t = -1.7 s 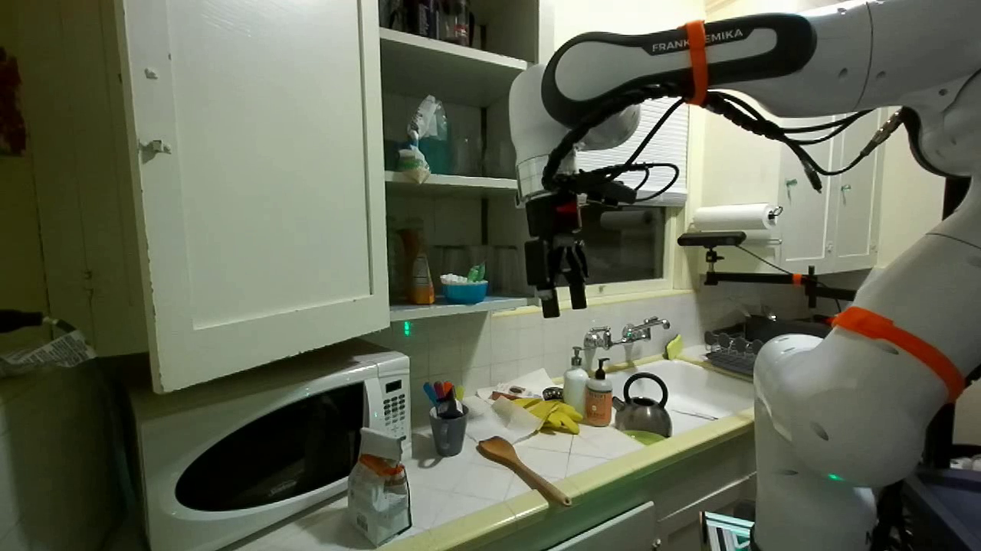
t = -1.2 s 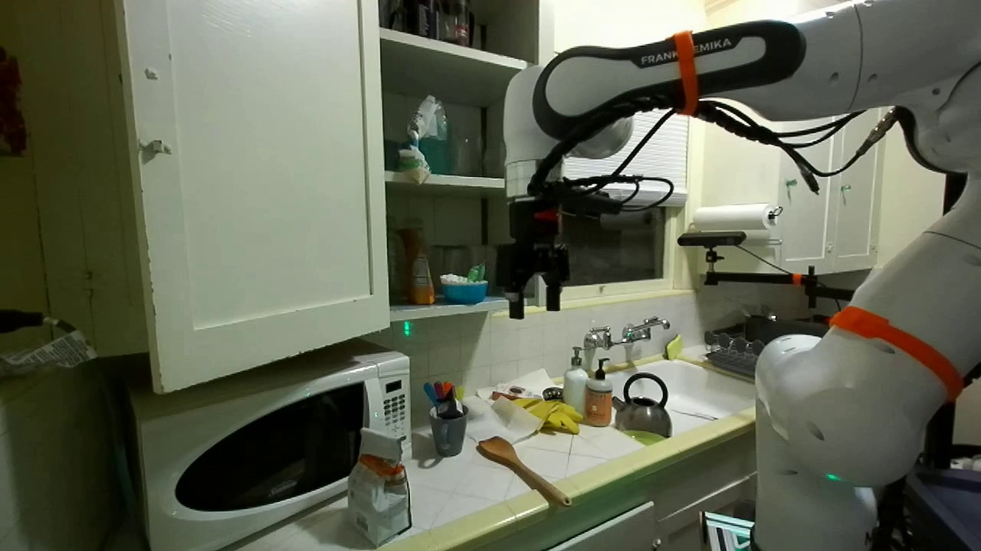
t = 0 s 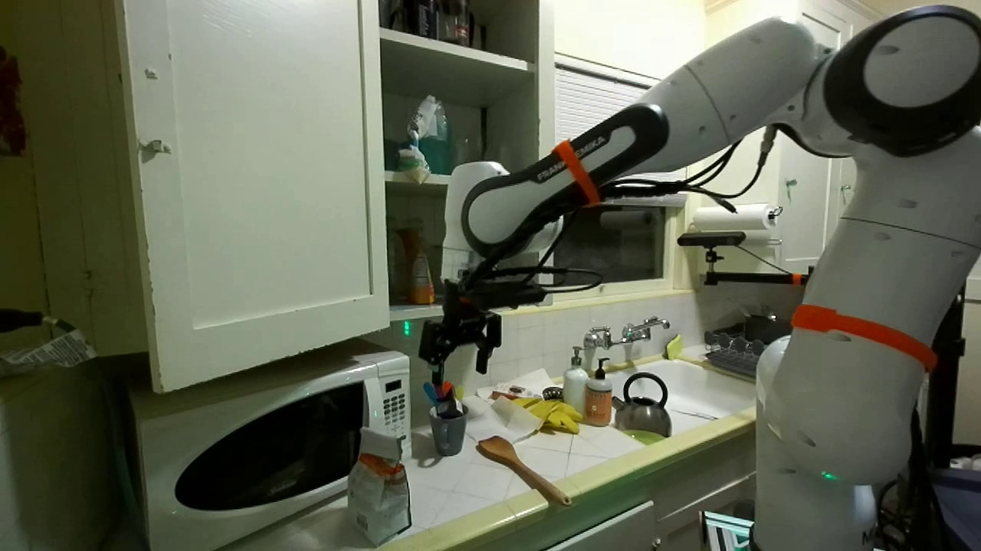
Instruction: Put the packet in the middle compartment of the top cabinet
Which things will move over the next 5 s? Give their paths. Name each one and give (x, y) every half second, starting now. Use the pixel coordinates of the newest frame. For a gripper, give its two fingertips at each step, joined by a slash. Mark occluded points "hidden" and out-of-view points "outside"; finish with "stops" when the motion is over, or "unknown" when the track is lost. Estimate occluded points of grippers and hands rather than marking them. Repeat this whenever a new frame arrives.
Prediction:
silver and orange packet: (379, 488) (379, 488) (379, 488) (379, 488) (379, 488) (379, 488) (380, 489) (383, 489) (386, 490) (428, 495) (458, 496)
gripper: (480, 373)/(440, 385) (459, 447)/(418, 467) (430, 446)/(388, 462) (419, 449)/(377, 463) (396, 491)/(349, 513) (399, 506)/(350, 527) (402, 498)/(352, 504) (396, 500)/(365, 501) (398, 499)/(372, 500) (443, 510)/(416, 513) (487, 519)/(462, 526)

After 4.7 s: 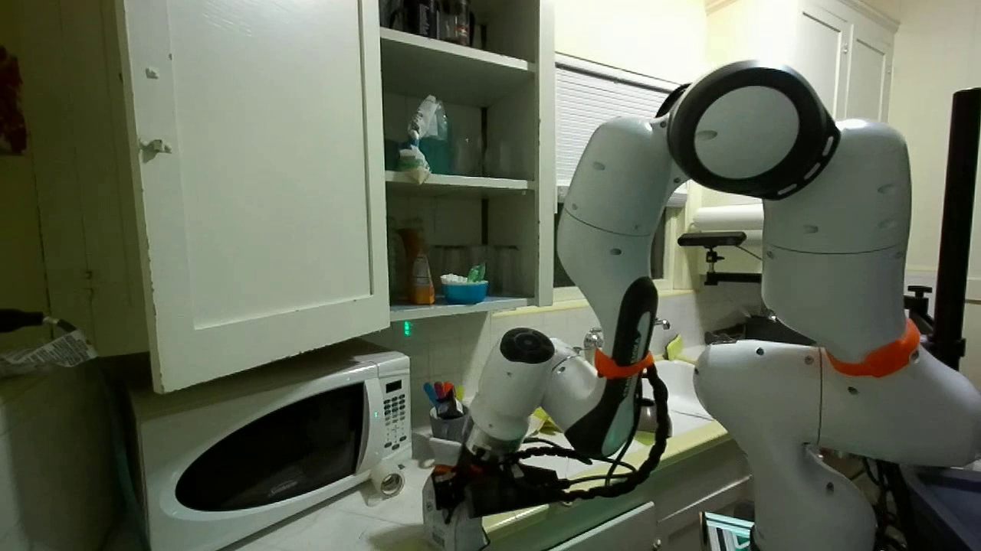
silver and orange packet: (454, 499) (461, 493) (469, 486) (483, 452) (510, 363) (532, 302) (538, 277) (522, 227) (512, 181) (495, 163) (474, 156)
gripper: (472, 516)/(446, 521) (488, 507)/(464, 512) (485, 487)/(461, 491) (493, 486)/(469, 491) (524, 383)/(505, 387) (550, 312)/(532, 310) (555, 303)/(536, 300) (537, 247)/(518, 241) (526, 195)/(507, 186) (512, 188)/(494, 178) (490, 180)/(473, 169)

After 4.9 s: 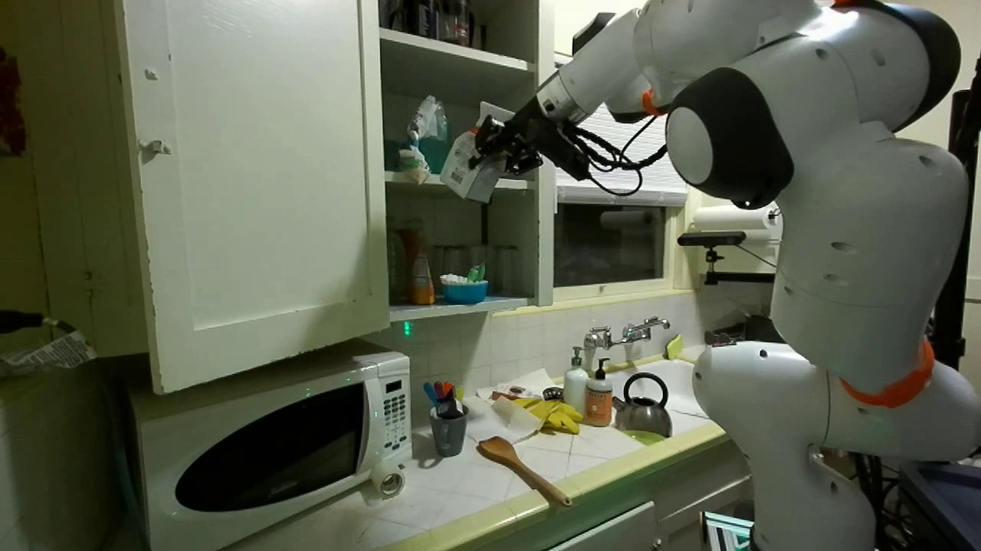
silver and orange packet: (475, 156) (465, 158) (452, 159) (438, 157) (433, 138) (431, 137) (436, 133) (434, 131) (427, 128) (422, 127) (417, 129)
clear plastic bag: (422, 141) (422, 141) (422, 141) (419, 140) (413, 137) (409, 136) (404, 135) (403, 135) (400, 135) (395, 135) (389, 135)
gripper: (491, 181)/(474, 171) (484, 181)/(467, 170) (467, 184)/(449, 174) (453, 183)/(435, 174) (451, 160)/(433, 151) (444, 162)/(425, 154) (456, 155)/(439, 147) (452, 152)/(434, 144) (441, 152)/(423, 146) stops

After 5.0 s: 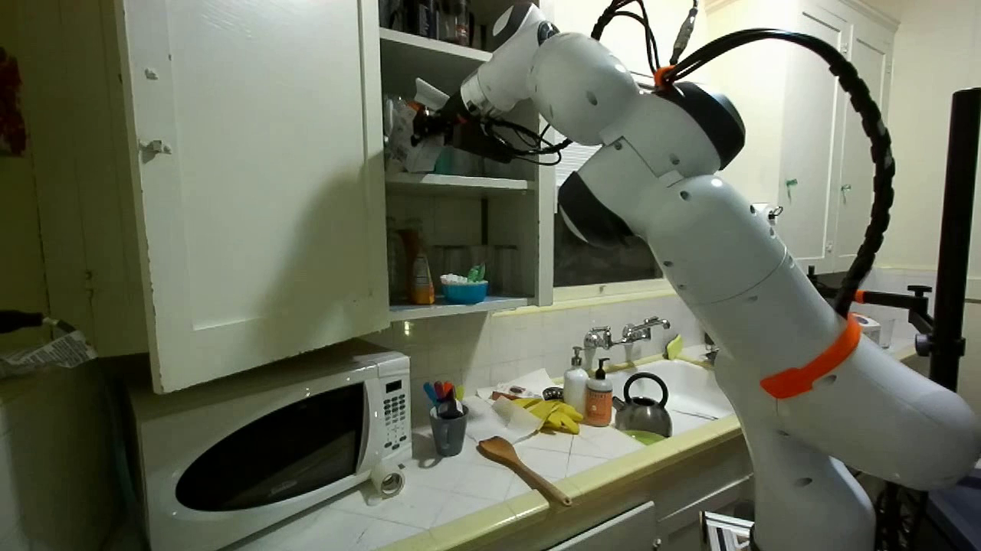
gripper: (434, 150)/(416, 145) (431, 151)/(413, 145) (431, 150)/(413, 145) (430, 154)/(415, 146) (420, 152)/(404, 145) (407, 149)/(390, 144) (408, 151)/(386, 147) (425, 151)/(394, 146) (426, 136)/(406, 134) (420, 119)/(410, 119) (420, 124)/(412, 124)

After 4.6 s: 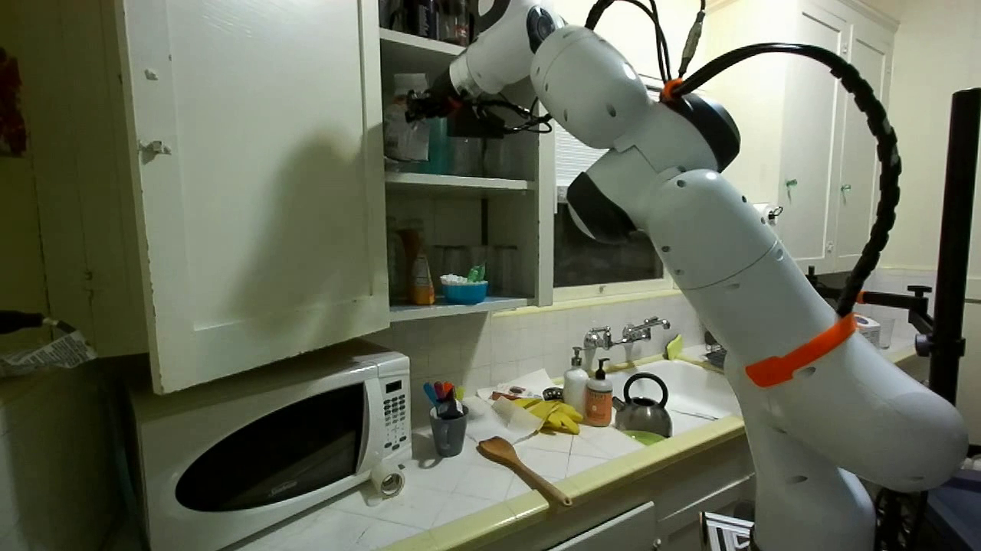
gripper: (419, 119)/(410, 119) (421, 125)/(413, 125) (421, 133)/(413, 133) (424, 135)/(413, 135) (440, 137)/(410, 138) (448, 137)/(415, 139) (454, 145)/(421, 146) (462, 149)/(440, 148) (442, 151)/(437, 151) (431, 150)/(429, 149) (423, 150)/(421, 150)

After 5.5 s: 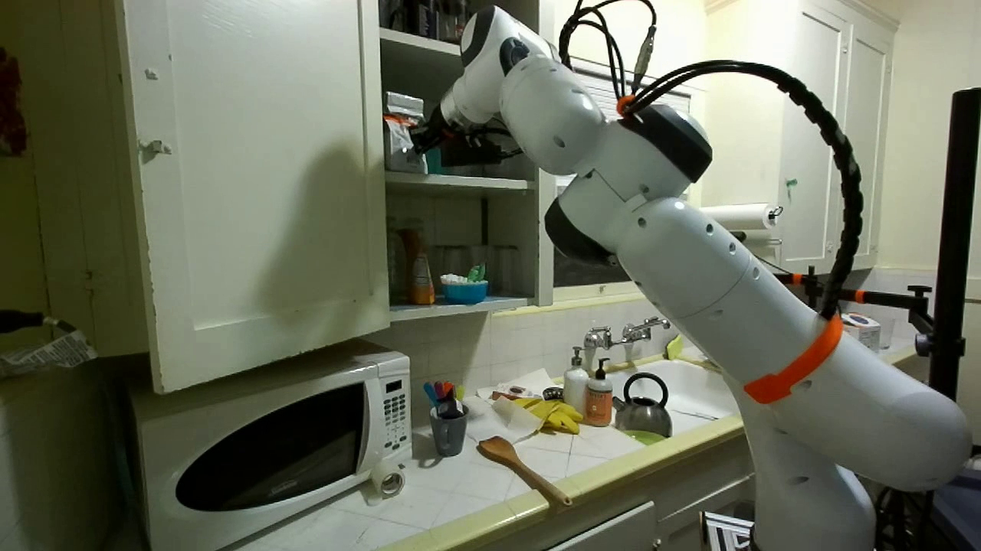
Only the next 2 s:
gripper: (424, 151)/(420, 151) (440, 150)/(416, 150) (440, 146)/(406, 146) (465, 142)/(432, 144) (485, 144)/(459, 148)

